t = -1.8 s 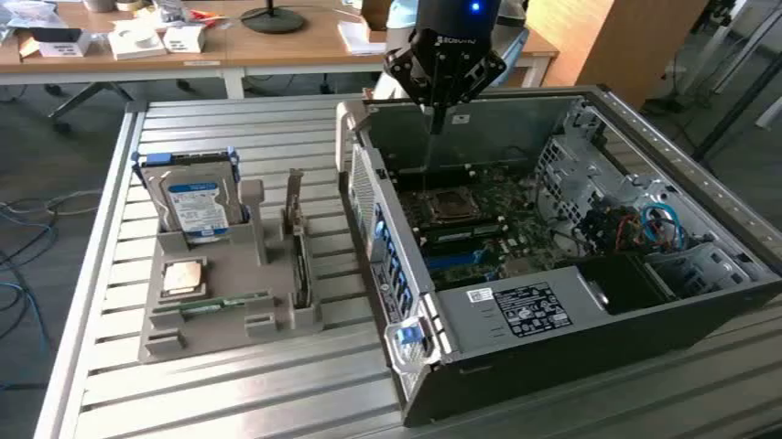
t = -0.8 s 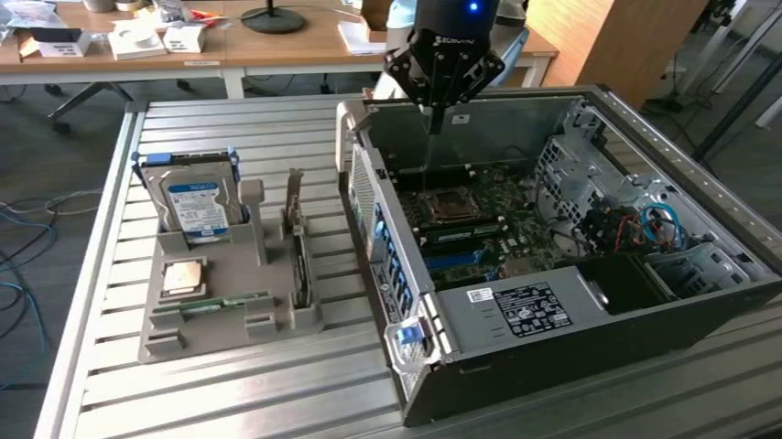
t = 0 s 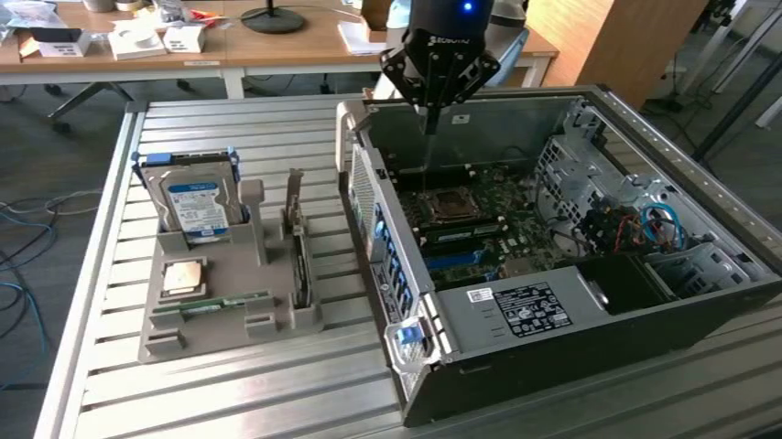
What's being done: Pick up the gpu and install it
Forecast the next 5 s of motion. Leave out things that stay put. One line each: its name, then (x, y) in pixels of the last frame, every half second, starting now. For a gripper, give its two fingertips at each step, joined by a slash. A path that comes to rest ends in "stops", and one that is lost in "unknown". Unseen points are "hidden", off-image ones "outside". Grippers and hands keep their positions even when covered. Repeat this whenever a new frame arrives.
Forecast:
gripper: (427, 129)/(427, 129) (424, 129)/(423, 129) (419, 130)/(419, 130) (415, 130)/(414, 130) (410, 130)/(410, 130) (405, 131)/(404, 131) (400, 131)/(399, 131) (394, 132)/(394, 132) (389, 132)/(388, 132) (383, 133)/(383, 133) (378, 133)/(377, 133)

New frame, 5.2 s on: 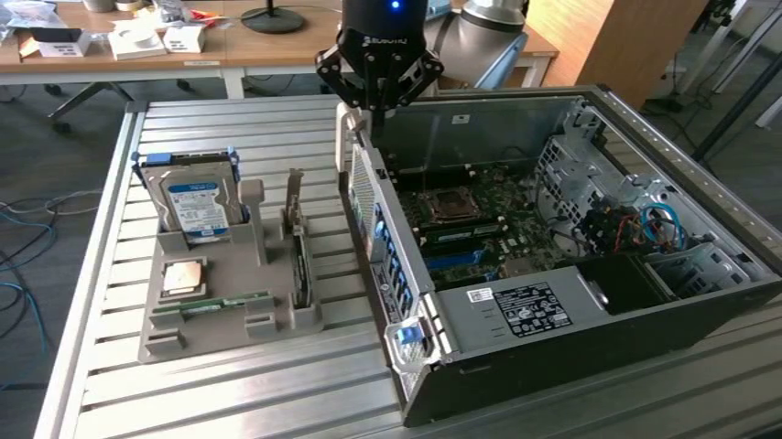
gripper: (375, 133)/(375, 133) (370, 134)/(369, 134) (364, 134)/(364, 134) (359, 135)/(358, 135) (353, 135)/(352, 135) (346, 136)/(346, 136) (340, 136)/(340, 136) (333, 137)/(333, 137) (326, 138)/(325, 138) (319, 138)/(319, 138) (312, 139)/(312, 139)

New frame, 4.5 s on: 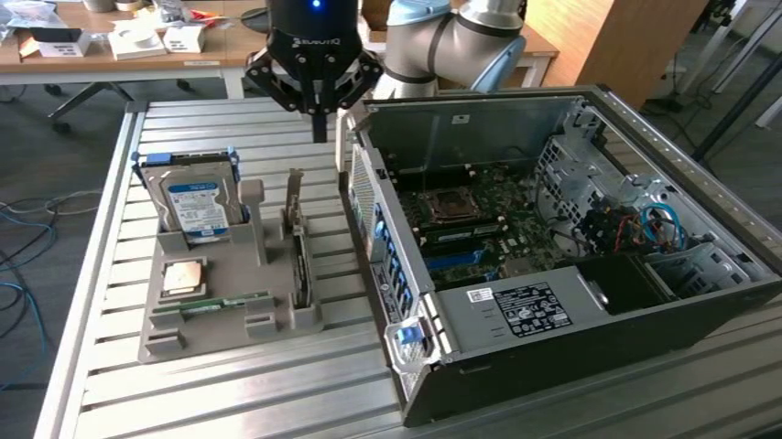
gripper: (319, 138)/(319, 138) (312, 139)/(312, 139) (305, 139)/(304, 139) (297, 140)/(296, 140) (290, 141)/(289, 141) (284, 141)/(284, 141) (284, 141)/(283, 141) (284, 142)/(283, 142) (285, 144)/(284, 144) (285, 148)/(285, 149) (285, 153)/(285, 153)

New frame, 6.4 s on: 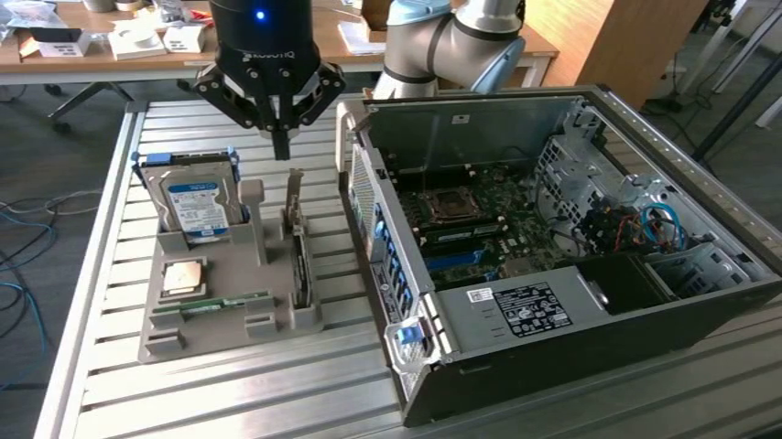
gripper: (282, 155)/(282, 155) (281, 157)/(280, 157) (281, 158)/(280, 158) (281, 158)/(280, 158) (281, 158)/(280, 158) (285, 158)/(276, 158) (296, 157)/(265, 158) (305, 154)/(255, 157) (305, 154)/(255, 157) (305, 158)/(256, 160) (305, 163)/(257, 166)

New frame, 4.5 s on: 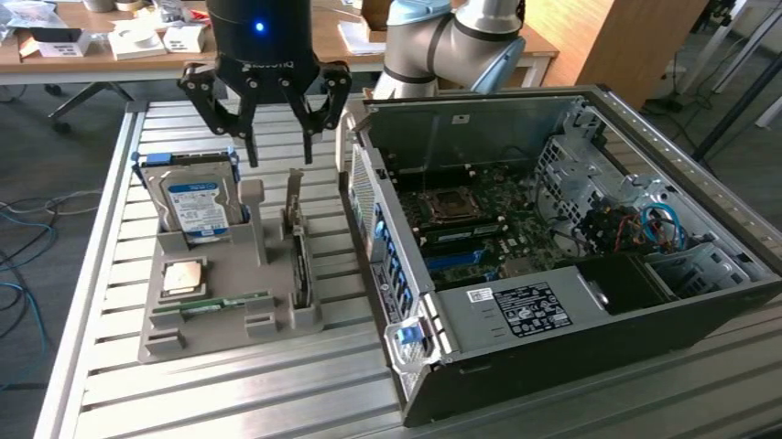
gripper: (305, 158)/(256, 160) (305, 163)/(257, 166) (306, 169)/(258, 172) (306, 174)/(259, 177) (306, 178)/(259, 181) (306, 182)/(260, 185) (307, 186)/(261, 189) (307, 189)/(261, 193) (307, 193)/(262, 196) (307, 196)/(262, 199) (307, 199)/(263, 203)

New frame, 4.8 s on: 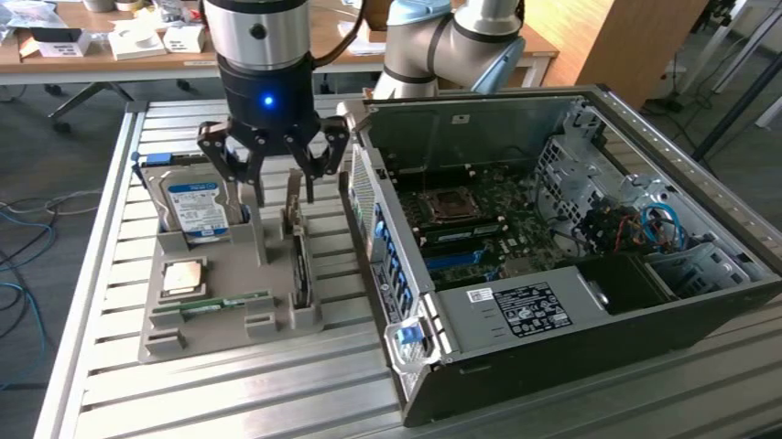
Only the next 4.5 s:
gripper: (307, 198)/(263, 201) (307, 201)/(263, 204) (307, 201)/(263, 204) (308, 201)/(263, 205) (308, 204)/(264, 207) (308, 206)/(264, 210) (308, 209)/(265, 213) (308, 212)/(265, 215) stops

